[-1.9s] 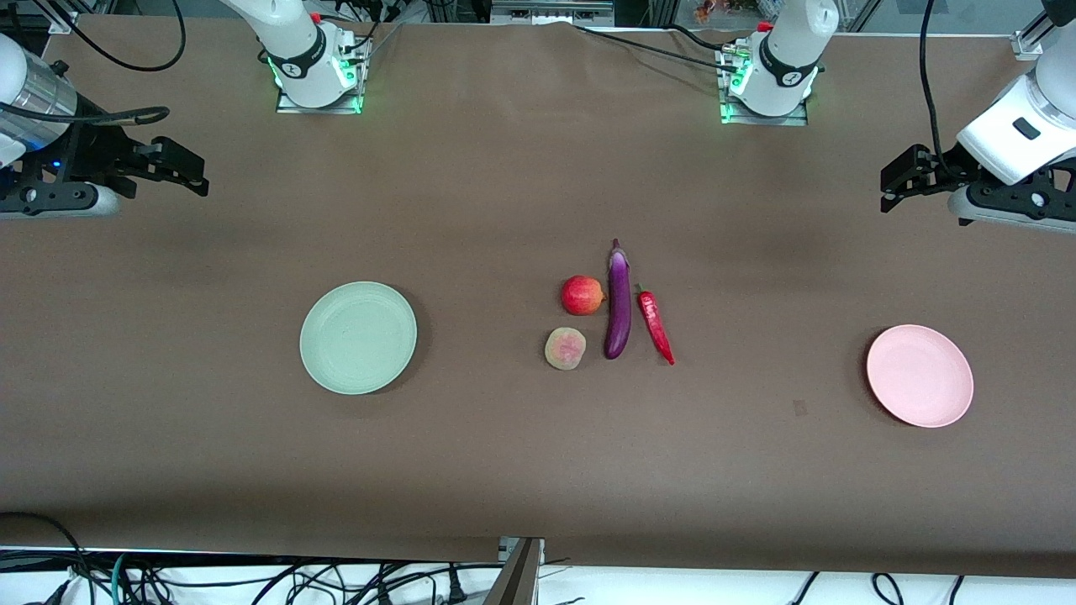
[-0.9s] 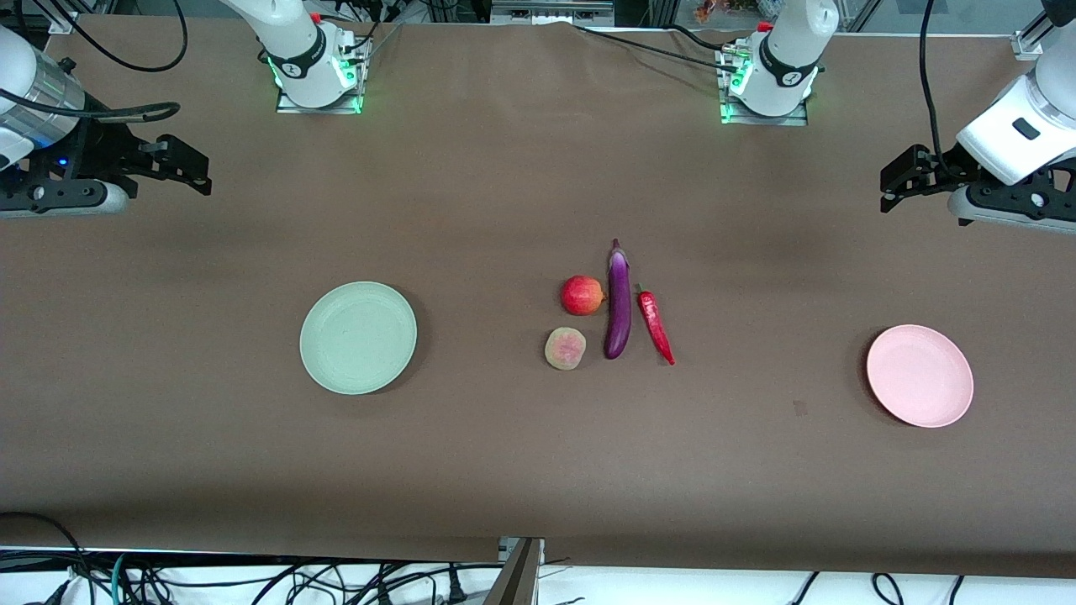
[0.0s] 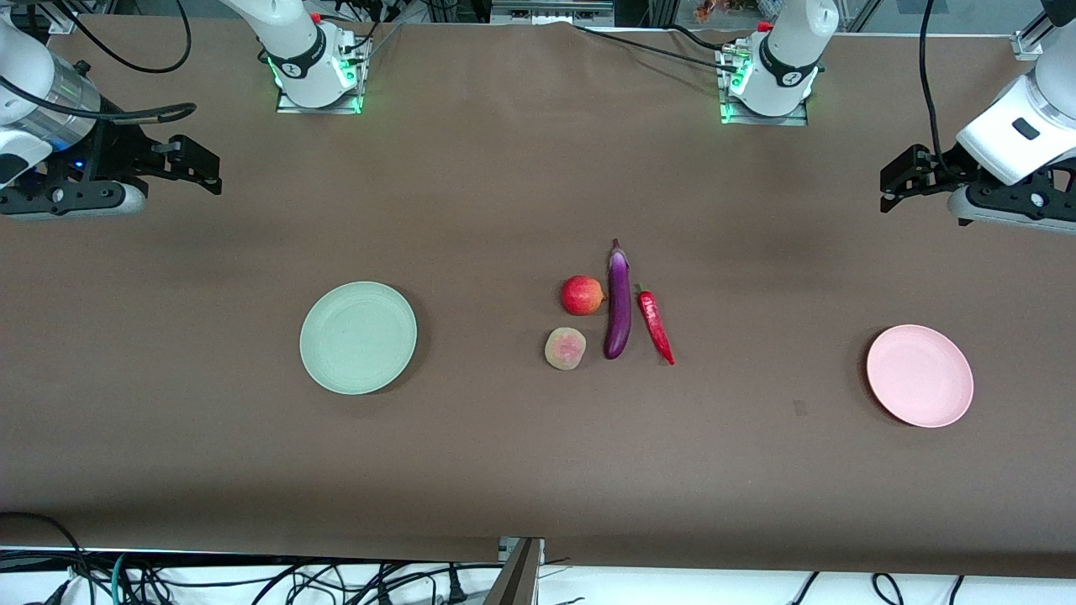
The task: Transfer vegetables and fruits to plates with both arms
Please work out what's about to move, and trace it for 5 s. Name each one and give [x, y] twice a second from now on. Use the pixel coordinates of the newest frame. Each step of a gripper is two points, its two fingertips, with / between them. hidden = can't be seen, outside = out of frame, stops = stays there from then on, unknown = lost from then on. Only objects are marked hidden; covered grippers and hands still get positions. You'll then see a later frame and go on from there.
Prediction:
red pomegranate: [583, 296] [583, 296] [583, 296] [583, 296] [583, 296] [583, 296] [583, 296] [583, 296] [583, 296] [544, 304] [469, 318]
robot's left gripper: [884, 206]/[955, 218] [884, 206]/[955, 218] [884, 206]/[955, 218] [879, 195]/[949, 206] [805, 221]/[863, 236] [731, 292]/[781, 300] [651, 316]/[695, 314] [634, 315]/[675, 308] [633, 316]/[674, 308] [633, 316]/[674, 308] [625, 319]/[663, 312]
robot's right gripper: [150, 193]/[217, 189] [154, 196]/[221, 192] [163, 197]/[229, 192] [269, 243]/[329, 243] [445, 287]/[492, 301] [534, 276]/[574, 294] [555, 271]/[594, 289] [562, 276]/[601, 294] [563, 284]/[601, 302] [554, 291]/[588, 307] [460, 303]/[502, 314]

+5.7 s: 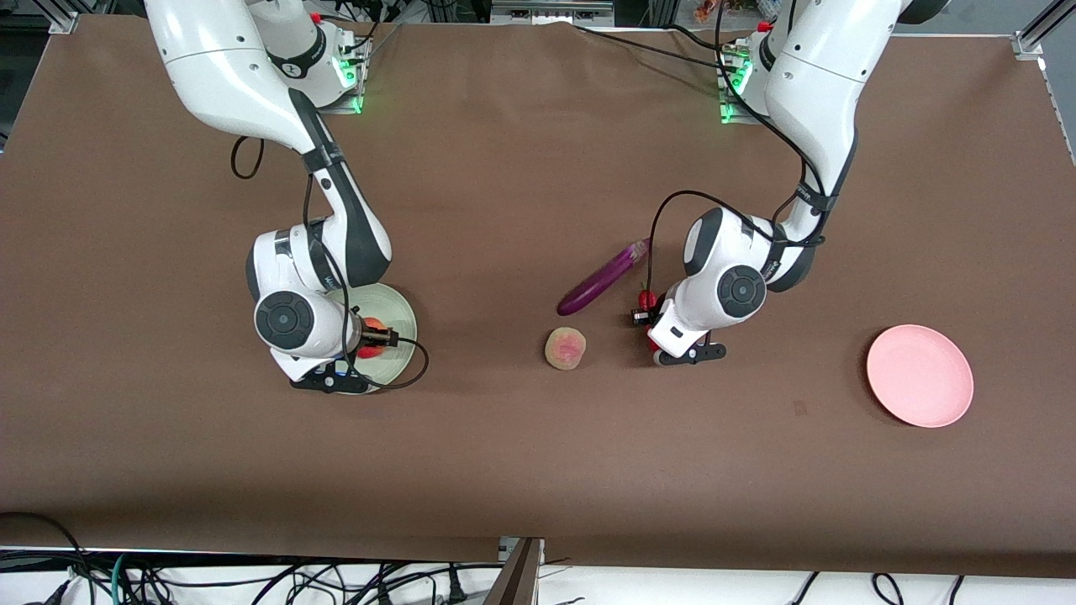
red pomegranate: [368, 338] [365, 338] [362, 335] [363, 335] [365, 336] [366, 336] hidden hidden hidden hidden [333, 318]
pale pink peach: [565, 348] [565, 348] [565, 348] [565, 348] [565, 348] [524, 351] [453, 354] [386, 353] [370, 339] stops
purple eggplant: [604, 279] [612, 286] [614, 287] [613, 284] [612, 281] [610, 283] [609, 284] [609, 284] [609, 284] [620, 288] [729, 323]
red chili pepper: [656, 326] [694, 325] [831, 337] [878, 359] [906, 381] stops
robot's left gripper: [642, 319]/[654, 318] [667, 316]/[679, 315] [804, 327]/[819, 330] [891, 354]/[904, 361] [882, 351]/[923, 375] [820, 339]/[861, 371] [714, 301]/[745, 341] [616, 266]/[645, 302] [600, 262]/[627, 295] [611, 280]/[623, 293] [714, 302]/[729, 312]
robot's right gripper: [344, 336]/[384, 339] [349, 329]/[395, 336] [443, 326]/[485, 347] [533, 331]/[569, 352] [543, 332]/[578, 353] [523, 341]/[552, 356] [420, 342]/[456, 351] [366, 344]/[400, 347] [348, 335]/[381, 337] [342, 330]/[386, 334] [317, 285]/[368, 288]

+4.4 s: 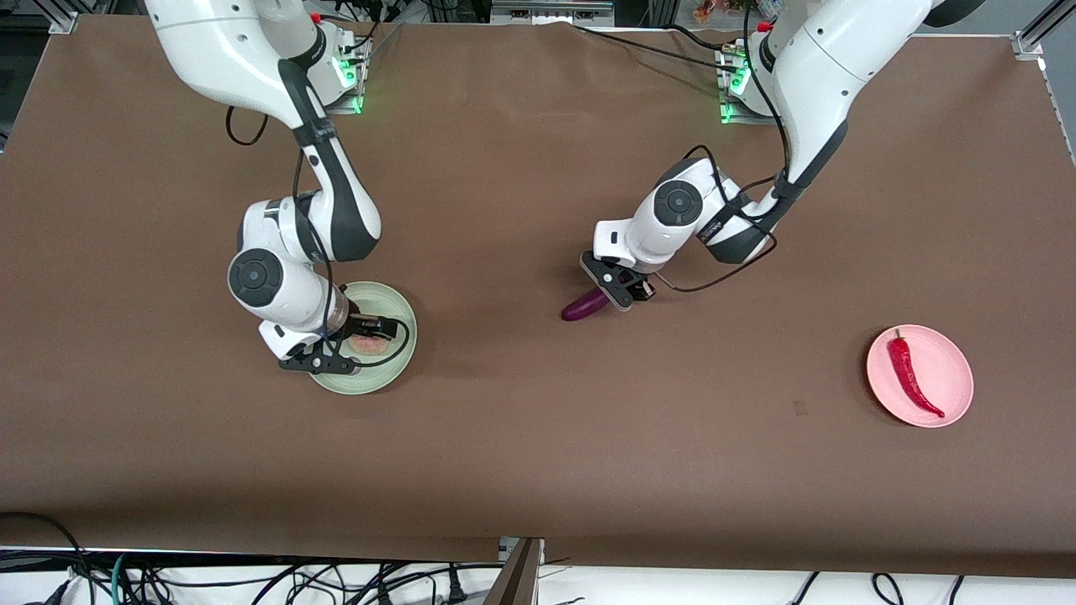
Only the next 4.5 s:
purple eggplant: [609, 284] [717, 319] [845, 344] [920, 359] [923, 373] stops
robot's left gripper: [609, 277]/[621, 292] [699, 301]/[713, 311] [870, 319]/[886, 331] [936, 346]/[949, 361] [934, 360]/[947, 377] [933, 353]/[966, 397] [921, 328]/[960, 374] [850, 317]/[906, 350] [853, 276]/[916, 287] [878, 244]/[944, 242]
robot's right gripper: [343, 332]/[386, 335] [322, 291]/[372, 295] [238, 214]/[297, 216] [173, 197]/[234, 194] [176, 204]/[240, 200] [158, 212]/[224, 209] stops

